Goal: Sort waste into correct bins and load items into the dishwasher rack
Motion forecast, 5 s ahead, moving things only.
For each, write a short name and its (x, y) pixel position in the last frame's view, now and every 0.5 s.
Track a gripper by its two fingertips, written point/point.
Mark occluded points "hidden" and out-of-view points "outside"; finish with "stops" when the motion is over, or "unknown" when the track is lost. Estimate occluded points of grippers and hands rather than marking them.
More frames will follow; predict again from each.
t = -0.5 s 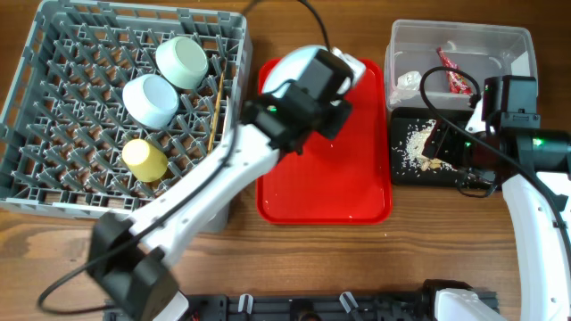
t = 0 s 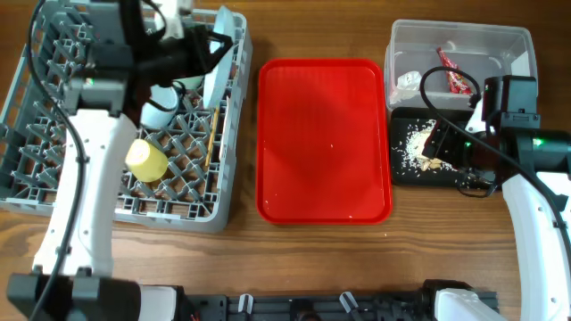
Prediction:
light blue plate: (219, 57) (223, 70) (228, 83) (228, 86) stops
robot's left gripper: (231, 43)/(231, 43) (227, 58)/(227, 57) (177, 80)/(214, 63) (141, 145)/(188, 128) (141, 179)/(190, 171) (138, 181)/(188, 175) (139, 182)/(189, 175) (139, 182)/(189, 175) (139, 182)/(189, 175) (142, 192)/(191, 187) (154, 166)/(199, 167)
robot's right gripper: (427, 143)/(463, 159) (427, 143)/(463, 159) (415, 131)/(456, 146) (383, 130)/(428, 135) (413, 160)/(466, 161) (415, 166)/(467, 167) (413, 167)/(466, 160) (395, 167)/(443, 159) stops

